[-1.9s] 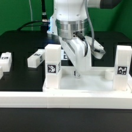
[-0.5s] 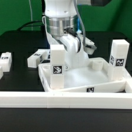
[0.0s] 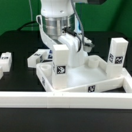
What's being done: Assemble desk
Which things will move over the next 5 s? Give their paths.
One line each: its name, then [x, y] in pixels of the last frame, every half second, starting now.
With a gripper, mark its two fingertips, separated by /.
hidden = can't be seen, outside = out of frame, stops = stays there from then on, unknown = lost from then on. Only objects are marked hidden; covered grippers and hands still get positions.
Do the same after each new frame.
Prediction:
white desk top with two legs: [82, 71] [80, 70] [82, 69] [86, 68] [83, 68] [74, 68] [67, 69] [71, 71] [81, 74] [85, 75] [85, 75]
gripper: [61, 66]/[62, 67] [55, 67]/[57, 68] [56, 68]/[58, 69] [60, 70]/[62, 70] [62, 74]/[63, 74] [66, 77]/[67, 76] [66, 80]/[67, 79] [82, 85]/[82, 83] [94, 89]/[94, 87] [89, 83]/[88, 70] [70, 65]/[72, 54]

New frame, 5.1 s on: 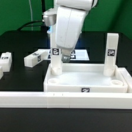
gripper: [67, 62]/[70, 52] [65, 60]/[69, 51] [31, 50]/[42, 42] [25, 49]/[43, 42] [11, 45]/[33, 41] outside/[24, 38] outside/[23, 38] [2, 40]/[25, 39] [10, 39]/[30, 40] [15, 40]/[31, 44] [12, 45]/[29, 47]

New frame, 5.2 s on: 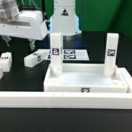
gripper: [12, 46]/[29, 48] [14, 46]/[31, 47] [16, 45]/[33, 46] [16, 44]/[32, 46] [16, 49]/[33, 51] [22, 55]/[39, 58] [22, 57]/[39, 59] [26, 57]/[34, 59] [26, 57]/[34, 58] [23, 57]/[36, 59] [21, 56]/[38, 59]

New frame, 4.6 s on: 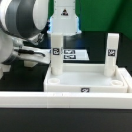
white desk leg: [35, 58] [35, 58] [35, 58] [35, 58] [33, 53] [32, 45] [28, 45] [24, 49] [27, 49] [29, 49] [31, 49]
gripper: [23, 57]/[37, 59] [21, 57]/[38, 59] [23, 59]/[37, 61] [26, 59]/[33, 60] [23, 53]/[30, 53] [23, 44]/[31, 45] [19, 44]/[27, 44] [15, 46]/[24, 46] [11, 43]/[20, 44] [19, 38]/[30, 38] [23, 38]/[35, 38]

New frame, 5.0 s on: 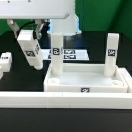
white desk leg: [31, 49] [57, 48] [84, 47] [104, 47] [116, 48] [116, 51] [119, 53] [126, 55] [122, 56] [122, 59] [122, 61]
gripper: [23, 38]/[35, 38] [61, 33]/[74, 33] [72, 32]/[86, 31] [95, 30]/[109, 30] [109, 32]/[123, 31] [109, 35]/[122, 35] [112, 37]/[125, 36] [122, 38]/outside [116, 38]/[129, 38] [117, 42]/[129, 42] [117, 45]/[129, 45]

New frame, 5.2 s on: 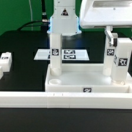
gripper: [117, 46]/[129, 45] [118, 47]/[130, 47] [111, 47]/outside [111, 37]/outside [108, 43]/outside [106, 45]/outside [112, 48]/outside [118, 49]/[131, 49] [119, 49]/[131, 49] [117, 49]/[130, 51] [119, 48]/[129, 52]

